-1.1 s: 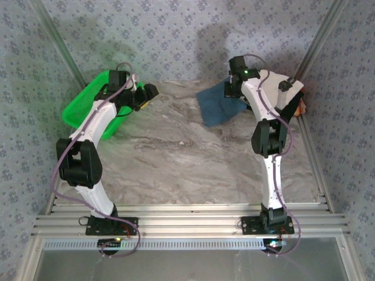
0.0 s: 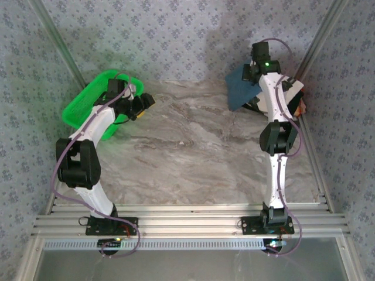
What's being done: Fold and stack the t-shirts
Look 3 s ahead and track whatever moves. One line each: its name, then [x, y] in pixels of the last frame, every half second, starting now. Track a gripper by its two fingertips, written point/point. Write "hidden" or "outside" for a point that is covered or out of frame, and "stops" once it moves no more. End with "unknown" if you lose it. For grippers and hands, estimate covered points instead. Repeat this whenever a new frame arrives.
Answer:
folded blue t-shirt: [246, 85] [267, 79] [271, 88] stops
robot's left gripper: [144, 112]/[154, 103] [141, 112]/[151, 103] [141, 115]/[150, 106] [136, 114]/[146, 105] [103, 135]/[122, 126] [93, 153]/[113, 146] [105, 137]/[124, 134]
robot's right gripper: [251, 75]/[252, 75] [283, 74]/[283, 74] [287, 93]/[289, 96] [292, 97]/[299, 114] [260, 139]/[278, 148] [251, 137]/[270, 140] [252, 134]/[272, 136]

